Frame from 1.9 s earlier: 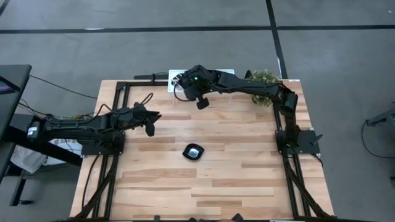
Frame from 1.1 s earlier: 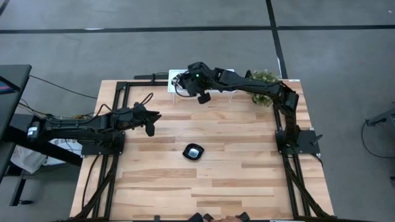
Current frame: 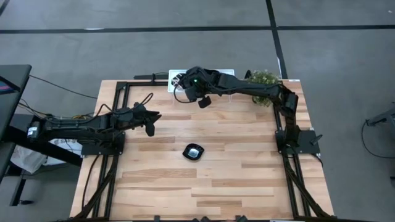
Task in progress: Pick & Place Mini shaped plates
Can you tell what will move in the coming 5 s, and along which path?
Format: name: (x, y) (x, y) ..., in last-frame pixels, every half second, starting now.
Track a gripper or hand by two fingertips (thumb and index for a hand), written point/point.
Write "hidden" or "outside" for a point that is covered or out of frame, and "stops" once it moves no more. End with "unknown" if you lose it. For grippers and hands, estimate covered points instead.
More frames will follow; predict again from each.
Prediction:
hand on the right: outside (234, 220)/(226, 219) (235, 219)/(226, 218) (236, 219)/(227, 217) (238, 218)/(228, 215) (238, 209)/(227, 207) (238, 197)/(225, 196) (232, 191)/(218, 191) (230, 184)/(217, 184) (228, 183)/(216, 182) (227, 185)/(214, 184)
robot's left gripper: (159, 113)/(161, 115) (159, 113)/(161, 115) (159, 113)/(161, 115) (159, 113)/(161, 115) (159, 113)/(161, 115) (161, 111)/(163, 113) (167, 111)/(169, 113) stops
robot's right gripper: (191, 90)/(189, 86) (191, 90)/(190, 87) (191, 87)/(191, 87) (190, 86)/(190, 86) (192, 87)/(192, 87) (197, 92)/(197, 92) (199, 85)/(199, 85) (199, 85)/(199, 85) stops

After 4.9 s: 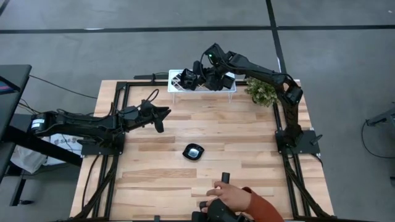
hand on the right: (227, 184)/(214, 184) (228, 185)/(213, 184) (230, 185)/(214, 183) (231, 185)/(216, 181) (232, 183)/(216, 179) (236, 192)/(223, 191) outside outside outside outside outside
robot's left gripper: (169, 108)/(170, 110) (169, 108)/(170, 110) (169, 108)/(170, 110) (169, 108)/(170, 110) (169, 108)/(170, 110) (169, 109)/(171, 111) (178, 119)/(180, 121) (184, 122)/(185, 125) (185, 125)/(185, 128) (182, 130)/(182, 133) (182, 129)/(183, 132)
robot's right gripper: (196, 84)/(196, 84) (195, 83)/(195, 83) (195, 82)/(195, 82) (195, 82)/(195, 82) (195, 82)/(194, 80) (193, 80)/(191, 78) (189, 88)/(188, 87) (201, 125)/(200, 125) (203, 131)/(203, 131) (187, 119)/(187, 119) (190, 102)/(190, 102)

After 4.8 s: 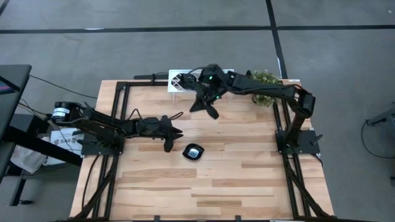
robot's left gripper: (182, 132)/(182, 135) (182, 126)/(183, 129) (183, 128)/(184, 131) (183, 127)/(184, 130) (184, 130)/(185, 133) (188, 134)/(189, 139) (190, 139)/(190, 144) (182, 143)/(183, 148) stops
robot's right gripper: (190, 112)/(190, 112) (194, 92)/(194, 92) (209, 101)/(209, 101) (185, 105)/(185, 105) (219, 99)/(219, 99) (233, 122)/(233, 122) (233, 124)/(233, 124) stops

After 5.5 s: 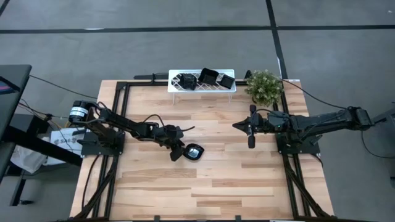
black rounded mini plate: (193, 152) (193, 154) (192, 156) (191, 158) (192, 142) (183, 100) (182, 78) (186, 79) stops
hand on the left: outside outside outside outside outside outside (128, 210)/(141, 207) (131, 206)/(143, 202) (133, 201)/(145, 198) stops
robot's left gripper: (184, 145)/(185, 149) (184, 147)/(186, 151) (184, 148)/(185, 152) (184, 152)/(184, 153) (189, 140)/(189, 141) (168, 90)/(168, 90) (173, 70)/(173, 71) (178, 74)/(178, 74) (180, 76)/(180, 77) (180, 75)/(180, 75) (177, 73)/(177, 73)

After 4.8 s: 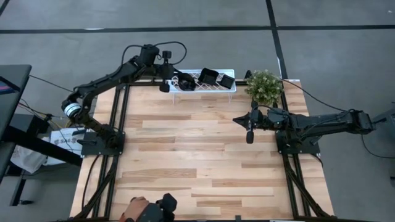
black rounded mini plate: (186, 81) (182, 82) (179, 84) (177, 90) (178, 109) (182, 114) (182, 114) (182, 114) (182, 114) (181, 114) (186, 116)
hand on the left: (132, 202)/(144, 198) (131, 203)/(143, 199) (130, 204)/(142, 201) (128, 207)/(140, 205) (122, 216)/(135, 216) outside outside outside outside outside outside
robot's left gripper: (180, 74)/(180, 75) (176, 77)/(176, 78) (177, 75)/(177, 76) (177, 72)/(177, 75) (167, 74)/(168, 76) (177, 110)/(177, 112) (177, 117)/(177, 119) (178, 120)/(178, 123) (178, 120)/(178, 124) (177, 121)/(177, 122) (181, 123)/(181, 123)

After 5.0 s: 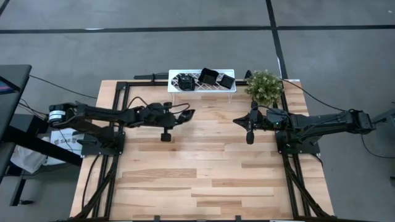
black rounded mini plate: (186, 116) (181, 97) (179, 75) (183, 77) (182, 79) (183, 79) (184, 79) stops
hand on the left: outside outside (123, 204)/(141, 212) (134, 193)/(151, 201) (136, 193)/(150, 200) (135, 196)/(147, 197) (136, 195)/(147, 197) (138, 193)/(150, 200) (140, 191)/(152, 201) (138, 188)/(151, 197) (136, 186)/(150, 194)
robot's left gripper: (181, 123)/(181, 123) (175, 103)/(175, 103) (171, 82)/(171, 82) (175, 81)/(175, 81) (175, 85)/(175, 85) (176, 83)/(175, 83) (176, 83)/(176, 84) (176, 82)/(176, 83) (177, 83)/(177, 84) (178, 81)/(178, 83) (176, 76)/(175, 78)

